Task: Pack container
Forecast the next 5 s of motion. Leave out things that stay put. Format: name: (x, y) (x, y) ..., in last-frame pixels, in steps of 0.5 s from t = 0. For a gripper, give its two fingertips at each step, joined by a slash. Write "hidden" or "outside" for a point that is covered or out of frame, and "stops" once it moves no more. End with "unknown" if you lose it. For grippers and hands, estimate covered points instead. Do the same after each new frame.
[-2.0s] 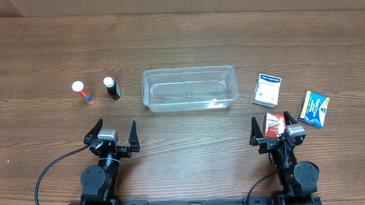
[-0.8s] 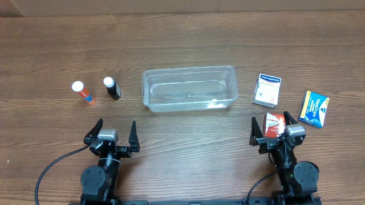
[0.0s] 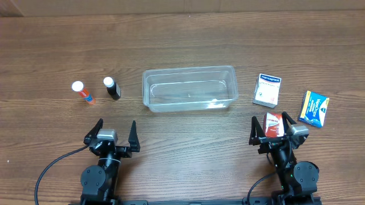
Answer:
dark bottle with white cap: (112, 89) (112, 89) (112, 89) (112, 89) (112, 89) (112, 89) (117, 82) (125, 71) (143, 73) (160, 87) (156, 90)
robot's left gripper: (101, 121)/(132, 122) (91, 123)/(123, 121) (89, 116)/(124, 112) (90, 81)/(125, 75) (94, 84)/(122, 77) (103, 87)/(123, 82) (106, 88)/(113, 87) (105, 85)/(112, 84) (151, 69)/(158, 70) (152, 85)/(159, 84) (148, 89)/(160, 87)
robot's right gripper: (253, 120)/(281, 114) (257, 113)/(286, 110) (254, 110)/(284, 112) (253, 113)/(283, 116) stops

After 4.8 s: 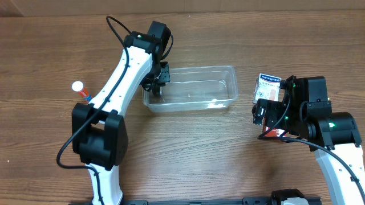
orange tube with white cap: (84, 93) (84, 93) (84, 93) (84, 93) (84, 93) (106, 93) (128, 92) (150, 92) (150, 96) stops
robot's left gripper: (151, 86)/(157, 85) (146, 89)/(161, 87) (108, 68)/(129, 62) (47, 96)/(77, 76) (66, 100)/(91, 86) (78, 96)/(84, 93) (90, 87)/(96, 84) (142, 92)/(148, 91) (145, 100)/(154, 99) (134, 82)/(151, 80) (72, 94)/(112, 84)
robot's right gripper: (253, 114)/(283, 117) (253, 114)/(283, 117) (253, 114)/(283, 117) (252, 114)/(282, 117) (252, 114)/(282, 117) (252, 114)/(282, 117) (252, 114)/(282, 117) (252, 114)/(282, 117) (252, 114)/(282, 117) (252, 114)/(282, 118) (269, 71)/(300, 77)

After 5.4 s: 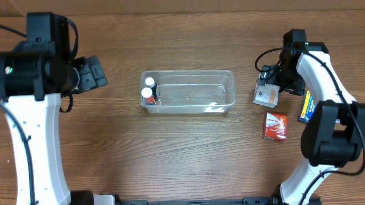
white Hansaplast box: (267, 91) (267, 91) (264, 85) (246, 65) (227, 84) (211, 99) (211, 100) (211, 100) hidden (209, 98) (212, 100)
robot's right gripper: (262, 88)/(289, 93) (255, 94)/(280, 99) (258, 96)/(275, 99) (227, 76)/(247, 74) (208, 97)/(226, 95) (208, 91)/(228, 89) (216, 111)/(223, 109) (210, 114)/(215, 113) (205, 105)/(210, 104) (221, 93)/(228, 92) (223, 112)/(227, 111)

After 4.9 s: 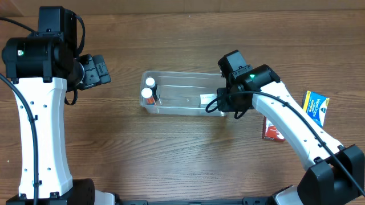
blue and yellow VapoDrops box: (314, 109) (314, 109) (314, 109) (314, 109) (314, 109) (314, 109) (311, 109) (272, 94) (196, 83) (183, 95) (182, 96)
robot's right gripper: (224, 109)/(231, 109) (216, 115)/(217, 115) (209, 94)/(211, 93) (218, 97)/(224, 96) (321, 71)/(350, 89) (303, 95)/(329, 106) (300, 103)/(319, 112) (281, 69)/(302, 74) (170, 86)/(192, 84) (172, 91)/(192, 92) (177, 97)/(205, 96)

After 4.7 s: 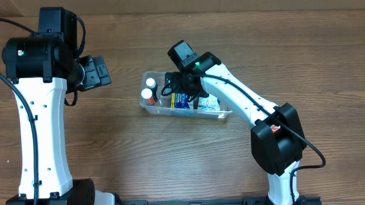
red and white box: (275, 126) (275, 126) (275, 126) (275, 126) (274, 126) (274, 128) (234, 105) (210, 94) (211, 98) stops
robot's left gripper: (65, 92)/(101, 79) (65, 92)/(101, 79) (66, 92)/(101, 79) (66, 92)/(102, 79) (66, 92)/(102, 79) (66, 92)/(102, 79) (66, 92)/(102, 79) (66, 93)/(102, 80) (66, 93)/(102, 80) (72, 87)/(108, 77) (73, 87)/(109, 78)
robot's right gripper: (170, 93)/(196, 93) (222, 73)/(254, 79) (282, 102)/(314, 112) (263, 122)/(290, 125) (261, 127)/(283, 130) (263, 125)/(282, 129) (202, 82)/(222, 78) (200, 94)/(219, 93) (197, 100)/(223, 98) (248, 97)/(257, 98) (238, 124)/(238, 124)

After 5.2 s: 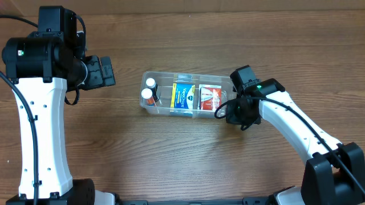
robot's left gripper: (73, 87)/(109, 78) (73, 88)/(109, 78) (88, 77)/(122, 72) (69, 110)/(111, 107) (66, 164)/(105, 157) (67, 166)/(105, 159) (67, 167)/(105, 159) (67, 166)/(105, 159) (67, 166)/(105, 159) (76, 151)/(111, 146) (100, 119)/(131, 121)
robot's right gripper: (234, 123)/(235, 123) (232, 121)/(233, 121) (241, 79)/(271, 81) (262, 105)/(295, 107) (264, 128)/(296, 130) (265, 128)/(297, 130) (255, 125)/(285, 120) (250, 120)/(279, 115) stops

